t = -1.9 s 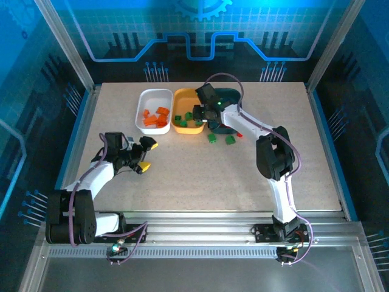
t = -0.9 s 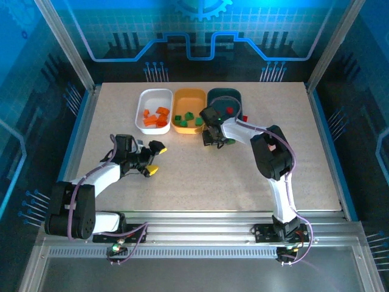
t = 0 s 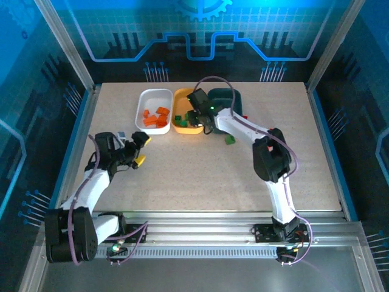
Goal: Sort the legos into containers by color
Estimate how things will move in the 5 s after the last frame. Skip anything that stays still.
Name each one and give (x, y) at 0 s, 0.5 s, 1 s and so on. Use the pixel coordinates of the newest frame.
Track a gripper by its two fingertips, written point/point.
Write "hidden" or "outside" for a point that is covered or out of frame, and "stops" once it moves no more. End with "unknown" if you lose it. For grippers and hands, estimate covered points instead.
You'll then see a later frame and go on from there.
green lego brick: (230, 140) (230, 140) hidden hidden hidden hidden hidden (193, 117) stops
robot's left gripper: (145, 155)/(151, 139) (160, 156)/(166, 142) (189, 168)/(199, 157) (190, 167)/(200, 156) (190, 165)/(201, 154) (180, 159)/(190, 146) (152, 161)/(159, 145) (160, 162)/(168, 148) (201, 175)/(214, 166) (206, 173)/(219, 164) (206, 172)/(219, 164)
robot's right gripper: (193, 119)/(200, 118) (197, 121)/(211, 119) (229, 142)/(245, 143) (225, 141)/(238, 142) (228, 140)/(237, 141) (221, 139)/(230, 139) (195, 116)/(205, 116) (198, 117)/(211, 115) (257, 144)/(271, 148) (258, 142)/(272, 146) (260, 145)/(268, 147)

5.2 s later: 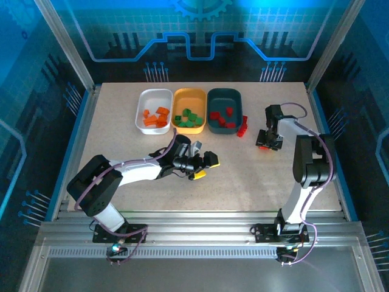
red lego brick: (264, 146) (251, 134) (237, 121) (232, 116) stops
red lego brick: (242, 130) (242, 130) (242, 130) hidden hidden hidden hidden (253, 124) (253, 125) stops
red lego brick: hidden hidden (264, 139) (264, 139) (264, 139) (264, 139) (271, 138) (278, 137) stops
robot's left gripper: (206, 173)/(219, 164) (183, 155)/(193, 142) (170, 159)/(180, 146) (177, 163)/(188, 151) (183, 166)/(194, 155) stops
robot's right gripper: (260, 145)/(269, 148) (239, 128)/(248, 129) (223, 115)/(235, 116) (240, 128)/(253, 131) (236, 137)/(249, 142) (240, 136)/(252, 142) (257, 131)/(268, 138) (254, 117)/(265, 123) (252, 119)/(260, 122) (251, 123)/(260, 127) (251, 122)/(261, 126)

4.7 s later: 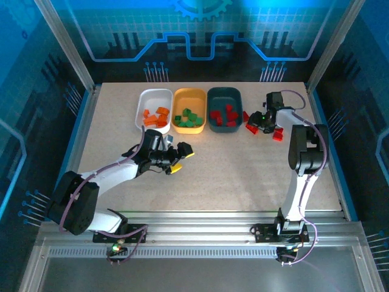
red lego brick: (252, 128) (253, 128) (254, 128) (255, 128) hidden (236, 106) (232, 107) (227, 109) stops
robot's left gripper: (182, 165)/(193, 153) (182, 166)/(194, 154) (184, 166)/(196, 154) (184, 166)/(196, 154) (182, 165)/(194, 153) (159, 155)/(169, 141) (158, 159)/(168, 146) (159, 162)/(169, 149) (163, 163)/(173, 149) stops
robot's right gripper: (251, 124)/(260, 128) (251, 126)/(262, 128) (249, 126)/(260, 127) (252, 129)/(258, 129) (256, 130)/(260, 130) (233, 112)/(239, 112) (234, 109)/(246, 110) (249, 114)/(259, 117) (249, 116)/(259, 118) (250, 118)/(260, 121) (245, 110)/(256, 113)

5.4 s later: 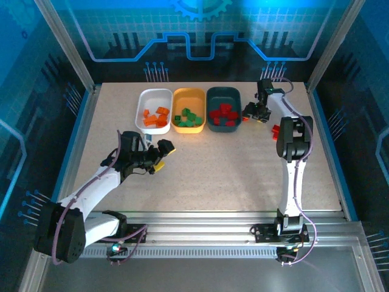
red lego brick: (246, 116) (246, 116) (246, 116) (246, 121) (248, 131) (248, 138) (238, 129) (229, 121) (224, 117) stops
robot's left gripper: (164, 162)/(175, 149) (165, 163)/(176, 150) (167, 163)/(178, 151) (166, 164)/(178, 152) (168, 164)/(179, 152) (168, 165)/(179, 153) (169, 168)/(180, 156) (158, 159)/(167, 145) (155, 164)/(164, 150) (196, 176)/(208, 166) (202, 171)/(213, 162)
robot's right gripper: (246, 117)/(256, 120) (255, 127)/(266, 130) (249, 115)/(261, 118) (246, 117)/(257, 120) (253, 130)/(265, 133) (243, 134)/(257, 140) (249, 139)/(255, 142) (231, 111)/(237, 113) (231, 110)/(245, 113) (270, 134)/(286, 141) (273, 140)/(284, 144)

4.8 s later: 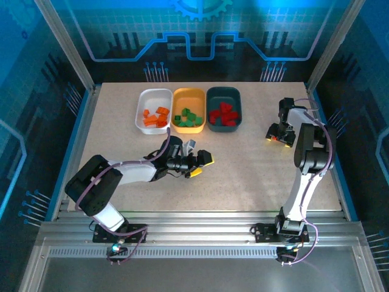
red lego brick: (278, 137) (279, 139) hidden hidden (220, 114) stops
red lego brick: hidden hidden hidden (278, 130) hidden (278, 130) (278, 130) (273, 130) (256, 125) (235, 117) (214, 110)
robot's left gripper: (202, 170)/(213, 161) (202, 171)/(213, 162) (193, 164)/(205, 155) (166, 160)/(175, 147) (152, 165)/(161, 150) (163, 168)/(172, 155) (181, 166)/(192, 154) (183, 163)/(195, 151) (150, 152)/(155, 135) (142, 156)/(146, 140) (139, 153)/(144, 138)
robot's right gripper: (271, 140)/(285, 145) (274, 140)/(283, 143) (275, 140)/(283, 143) (240, 124)/(249, 125) (220, 111)/(234, 112) (270, 123)/(287, 130) (268, 130)/(282, 136) (273, 130)/(281, 133) (227, 106)/(235, 107) (215, 105)/(229, 107) (219, 119)/(236, 118)

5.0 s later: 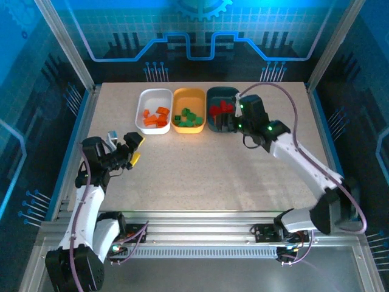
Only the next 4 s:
robot's left gripper: (139, 153)/(144, 138) (123, 144)/(131, 127) (117, 138)/(134, 132) (120, 147)/(139, 143) (126, 134)/(145, 133) (127, 135)/(146, 135) (128, 137)/(147, 137) stops
robot's right gripper: (219, 119)/(236, 119) (233, 127)/(255, 124) (257, 131)/(279, 127) (253, 139)/(274, 135) (250, 135)/(270, 131) stops

